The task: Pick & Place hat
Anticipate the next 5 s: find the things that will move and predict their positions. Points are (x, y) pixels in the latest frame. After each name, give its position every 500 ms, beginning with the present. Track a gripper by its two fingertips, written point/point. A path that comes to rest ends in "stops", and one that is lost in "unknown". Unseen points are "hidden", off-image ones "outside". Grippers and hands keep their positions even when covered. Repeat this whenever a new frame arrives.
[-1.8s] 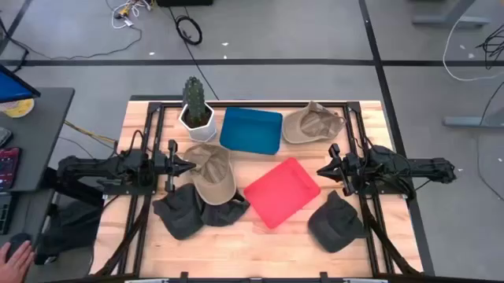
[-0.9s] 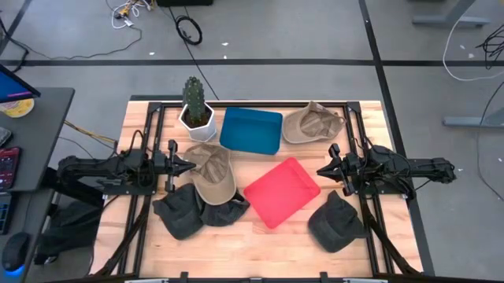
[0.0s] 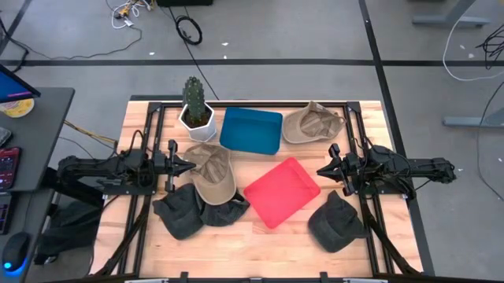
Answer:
robot's left gripper: (196, 166)/(196, 166) (196, 166)/(196, 166) (196, 165)/(196, 165) (183, 145)/(183, 145) (173, 129)/(173, 129) (181, 114)/(181, 115) (205, 116)/(207, 124) (209, 121)/(211, 132) (211, 117)/(214, 127) (214, 118)/(217, 128) (215, 119)/(219, 128)
robot's right gripper: (317, 174)/(317, 172) (317, 174)/(317, 172) (316, 169)/(315, 167) (328, 139)/(328, 137) (340, 131)/(340, 130) (329, 115)/(329, 113) (330, 98)/(336, 93) (326, 100)/(335, 94) (313, 122)/(319, 114) (308, 143)/(309, 133) (304, 148)/(305, 136)

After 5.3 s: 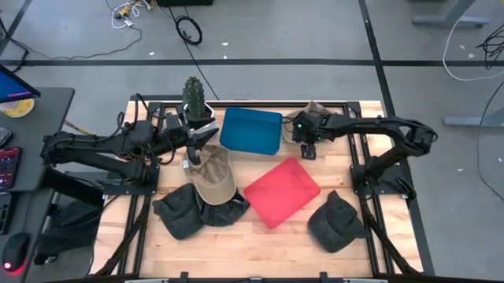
tan baseball cap: (313, 124) (319, 115) (325, 105) (304, 81) (288, 72) (280, 86) (275, 93) (274, 92) (274, 93) (270, 93) (275, 81)
robot's left gripper: (215, 119)/(219, 129) (215, 119)/(219, 129) (215, 119)/(219, 129) (215, 118)/(219, 128) (217, 118)/(221, 129) (229, 110)/(235, 121) (243, 100)/(249, 109) (239, 109)/(244, 119) (240, 106)/(246, 119) (238, 100)/(247, 115) (229, 89)/(239, 100)
robot's right gripper: (302, 146)/(304, 135) (307, 136)/(308, 135) (318, 117)/(318, 117) (316, 79)/(316, 79) (315, 71)/(315, 70) (310, 76)/(309, 76) (300, 83)/(300, 83) (304, 79)/(304, 79) (301, 80)/(301, 80) (288, 86)/(288, 86) (282, 90)/(282, 90)

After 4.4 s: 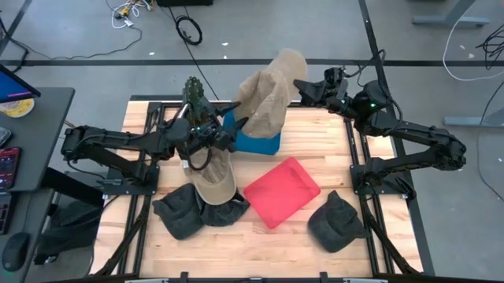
tan baseball cap: (269, 95) (274, 84) (280, 72) (271, 82) (265, 87) (265, 88) (264, 89) (262, 92) (260, 95) (249, 118) (246, 124)
robot's left gripper: (240, 104)/(247, 118) (229, 88)/(240, 100) (235, 106)/(243, 117) (242, 103)/(249, 115) (252, 84)/(259, 95) (247, 83)/(255, 92) (241, 80)/(245, 84) (239, 77)/(240, 78) (239, 80)/(240, 81) (250, 101)/(250, 101) (254, 106)/(254, 107)
robot's right gripper: (293, 83)/(293, 83) (278, 96)/(278, 96) (309, 64)/(309, 64) (299, 72)/(298, 72) (284, 83)/(284, 83) (281, 84)/(281, 84) (282, 84)/(282, 84) (284, 88)/(281, 89) (298, 89)/(289, 91) (299, 87)/(295, 92) (293, 107)/(290, 112)

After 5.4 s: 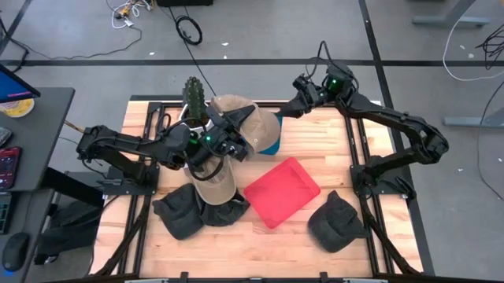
tan baseball cap: (246, 124) (247, 123) (251, 120) (256, 114) (266, 99) (271, 91) (265, 98) (255, 111) (251, 118) (249, 125) (249, 127)
robot's left gripper: (254, 106)/(254, 106) (253, 103)/(254, 103) (254, 104)/(254, 104) (247, 97)/(251, 103) (238, 92)/(244, 101) (225, 84)/(234, 93) (223, 82)/(234, 91) (224, 82)/(234, 91) (227, 84)/(237, 94) stops
robot's right gripper: (281, 109)/(277, 115) (275, 111)/(270, 117) (274, 110)/(273, 110) (279, 104)/(279, 104) (293, 91)/(292, 91) (297, 84)/(297, 85) (285, 96)/(286, 96) (268, 107)/(268, 107) (262, 113)/(262, 113) (258, 122)/(258, 122) (260, 123)/(260, 123)

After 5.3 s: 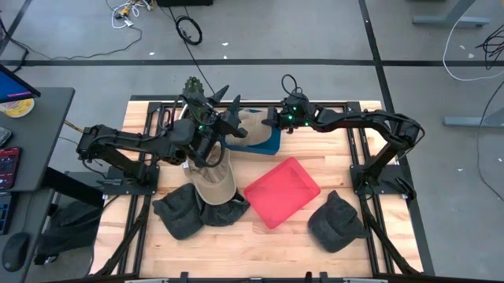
robot's left gripper: (228, 86)/(239, 95) (228, 86)/(238, 95) (228, 86)/(238, 95) (228, 86)/(238, 95) (220, 89)/(230, 97) (230, 110)/(240, 120) (241, 129)/(249, 139) (239, 148)/(248, 153) (233, 166)/(241, 170) (222, 186)/(226, 190) (181, 179)/(191, 180)
robot's right gripper: (262, 122)/(263, 122) (262, 122)/(267, 125) (265, 120)/(272, 125) (277, 121)/(284, 124) (285, 116)/(290, 117) (286, 118)/(291, 118) (286, 124)/(290, 122) (287, 126)/(291, 124) stops

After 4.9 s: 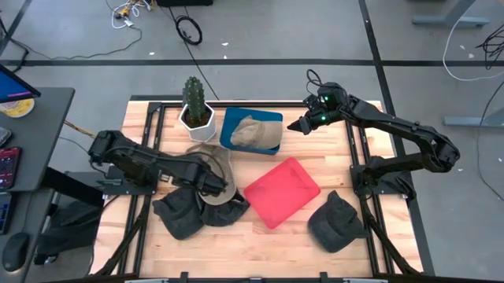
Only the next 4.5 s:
tan baseball cap: (210, 172) (210, 172) (210, 172) (210, 172) (212, 171) (214, 170) (219, 171) (232, 161) (249, 137) (267, 113)
robot's left gripper: (182, 179)/(190, 181) (183, 180)/(194, 176) (188, 176)/(198, 172) (191, 182)/(200, 178) (193, 170)/(200, 168) (196, 170)/(199, 169) (201, 168)/(201, 168) (212, 146)/(213, 146) (225, 123)/(225, 123) (233, 99)/(234, 100)
robot's right gripper: (288, 128)/(292, 125) (288, 128)/(292, 125) (288, 128)/(292, 125) (288, 127)/(292, 125) (288, 127)/(292, 124) (287, 126)/(291, 124) (287, 126)/(291, 123) (287, 125)/(291, 123) (290, 119)/(293, 118) (290, 113)/(289, 115)

